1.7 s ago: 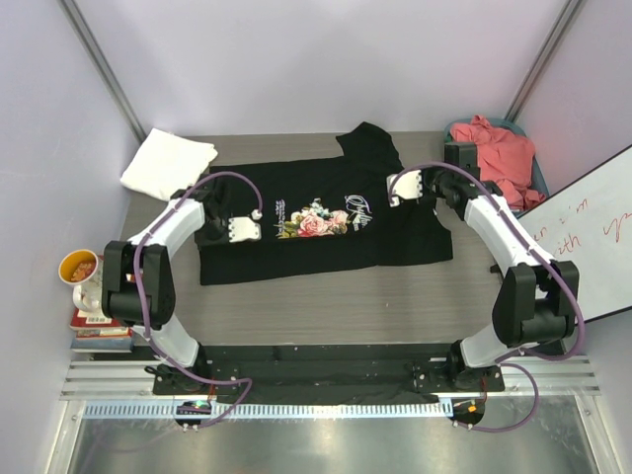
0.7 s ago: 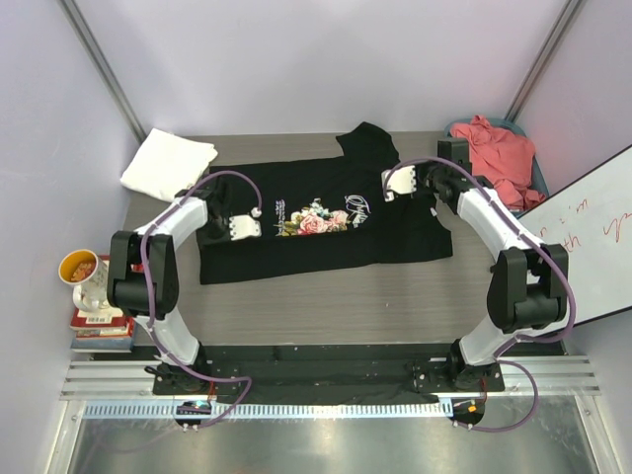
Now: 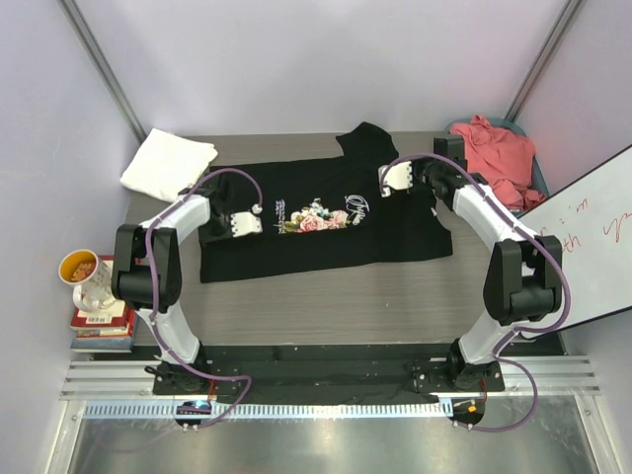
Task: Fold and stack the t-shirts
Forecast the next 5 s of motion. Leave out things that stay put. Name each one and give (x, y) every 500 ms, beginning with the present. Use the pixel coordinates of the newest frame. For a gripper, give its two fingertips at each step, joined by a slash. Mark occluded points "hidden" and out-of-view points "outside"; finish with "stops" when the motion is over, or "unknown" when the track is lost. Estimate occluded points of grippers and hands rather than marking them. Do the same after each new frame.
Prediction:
robot's left gripper: (209, 241)/(209, 241) (200, 227)/(208, 256) stops
robot's right gripper: (418, 163)/(418, 163) (410, 162)/(411, 142) (409, 183)/(409, 171) (395, 233)/(395, 223) (390, 230)/(389, 223) (388, 227)/(388, 220) (388, 231)/(388, 226) (387, 219)/(387, 219) (379, 203)/(379, 203) (367, 200)/(367, 200) (359, 194)/(359, 194)

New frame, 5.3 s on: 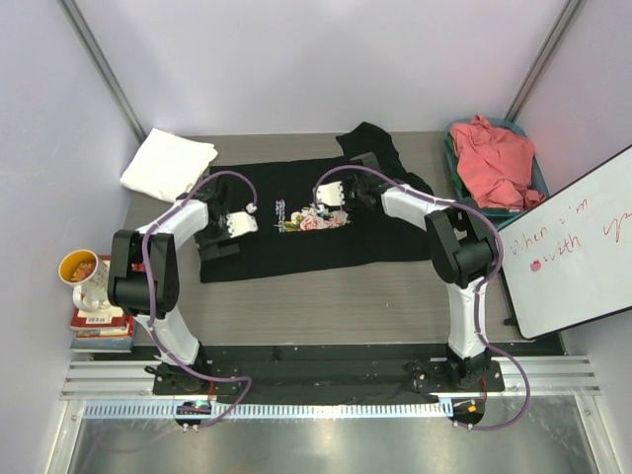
black t-shirt with floral print: (327, 209) (327, 209) (327, 209) (327, 209) (327, 209) (328, 216) (329, 227) (327, 242) stops
robot's left gripper: (198, 228)/(206, 258) (200, 228)/(208, 257) (210, 253)/(210, 286) (216, 267)/(214, 299) (214, 271)/(213, 291) (213, 278)/(213, 278) (212, 298)/(212, 298) (206, 311)/(205, 316) (209, 238)/(208, 270) (204, 202)/(213, 231) (196, 177)/(215, 201)
robot's right gripper: (351, 193)/(350, 184) (362, 186)/(364, 167) (408, 240)/(408, 223) (416, 273)/(414, 261) (415, 254)/(415, 248) (419, 257)/(419, 257) (425, 273)/(425, 273) (424, 294)/(423, 291) (411, 263)/(410, 248) (399, 173)/(409, 167) (390, 160)/(400, 157)

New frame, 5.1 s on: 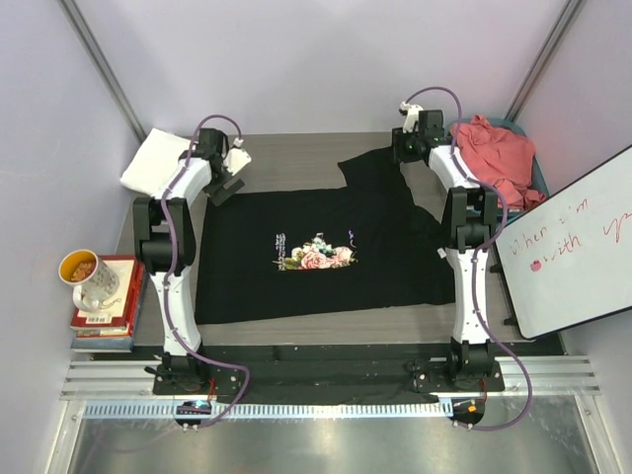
robot's left gripper: (196, 178)/(216, 201) (196, 180)/(218, 202) (197, 181)/(218, 203) (199, 183)/(219, 204) (205, 188)/(223, 211) (208, 185)/(221, 205) (202, 193)/(212, 211) (207, 186)/(217, 205) (209, 185)/(218, 203) (213, 183)/(219, 204) (218, 197)/(219, 203)
robot's right gripper: (389, 158)/(399, 157) (389, 150)/(399, 150) (380, 150)/(385, 150) (387, 149)/(387, 149) (397, 131)/(397, 131) (387, 141)/(387, 141) (386, 138)/(386, 138) (384, 137)/(384, 137) (379, 138)/(379, 138) (375, 137)/(375, 137) (373, 133)/(373, 133)

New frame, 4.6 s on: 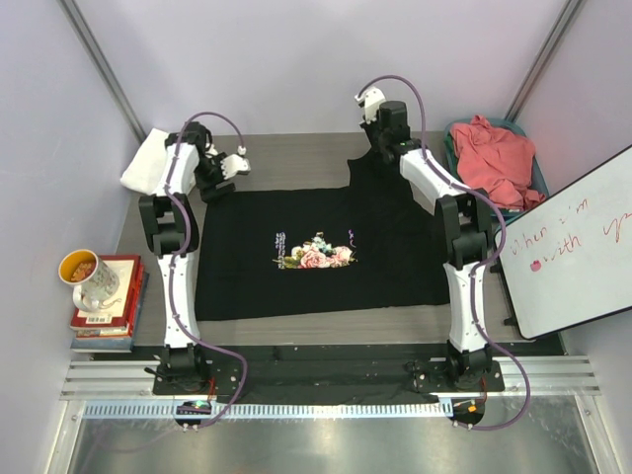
black t-shirt with floral print: (329, 244) (329, 243) (329, 243) (329, 243) (329, 248) (328, 254) (328, 259) (330, 263) (331, 268) stops
robot's left gripper: (215, 185)/(219, 204) (219, 202)/(219, 202) (218, 203)/(218, 203) (213, 203)/(213, 203) (209, 207)/(209, 207) (206, 222)/(206, 222) (203, 215)/(203, 215) (203, 225)/(203, 225) (201, 248)/(201, 248) (202, 256)/(202, 256) (206, 267)/(206, 268)
robot's right gripper: (374, 134)/(374, 134) (374, 134)/(374, 134) (377, 136)/(377, 136) (382, 150)/(382, 150) (393, 170)/(393, 170) (402, 191)/(402, 191) (418, 196)/(418, 196) (435, 185)/(435, 185) (441, 214)/(441, 214) (445, 242)/(445, 242) (438, 256)/(438, 256)

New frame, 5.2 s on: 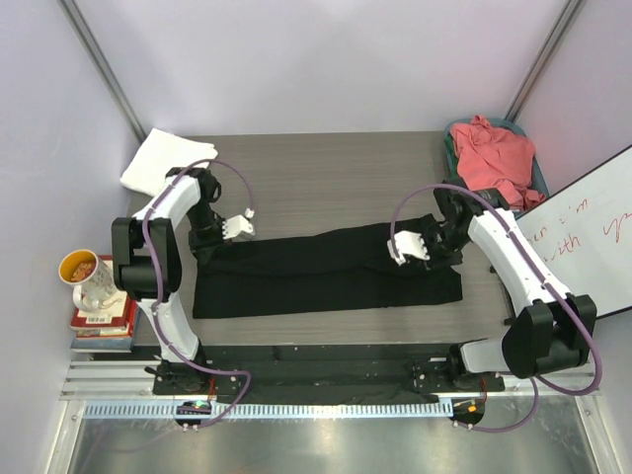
black t-shirt with floral print: (332, 271) (332, 271) (332, 271) (332, 271) (332, 271) (331, 268) (329, 262) (328, 257) stops
robot's left gripper: (205, 261)/(205, 265) (204, 254)/(204, 270) (198, 243)/(197, 265) (205, 244)/(207, 264) (207, 239)/(210, 257) (201, 235)/(205, 253) (194, 224)/(199, 243) (194, 211)/(201, 231) (190, 196)/(200, 217) (207, 223)/(211, 244) (206, 238)/(209, 258)
robot's right gripper: (432, 267)/(432, 267) (440, 282)/(433, 270) (438, 272)/(435, 266) (421, 239)/(421, 239) (419, 237)/(419, 237) (420, 240)/(420, 240) (422, 236)/(422, 236) (423, 236)/(423, 236) (415, 214)/(416, 210) (406, 241)/(406, 241) (406, 252)/(406, 252)

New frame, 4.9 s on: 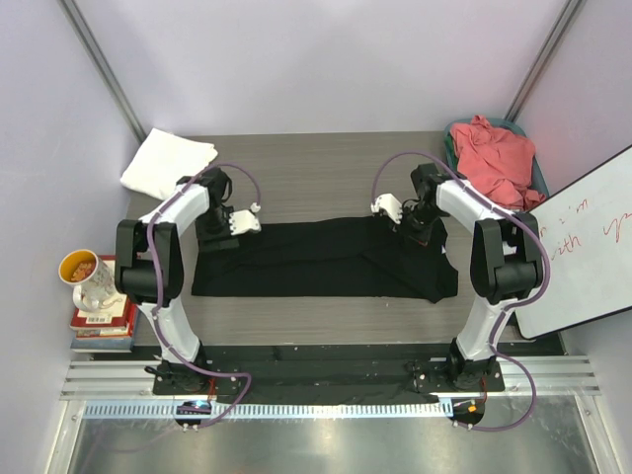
robot's right gripper: (407, 250)/(407, 250) (401, 249)/(401, 248) (392, 249)/(392, 249) (391, 251)/(391, 247) (392, 251)/(393, 242) (393, 248)/(394, 237) (393, 246)/(393, 246) (393, 244)/(394, 243) (394, 246)/(394, 246) (393, 247)/(393, 247) (391, 252)/(391, 247)

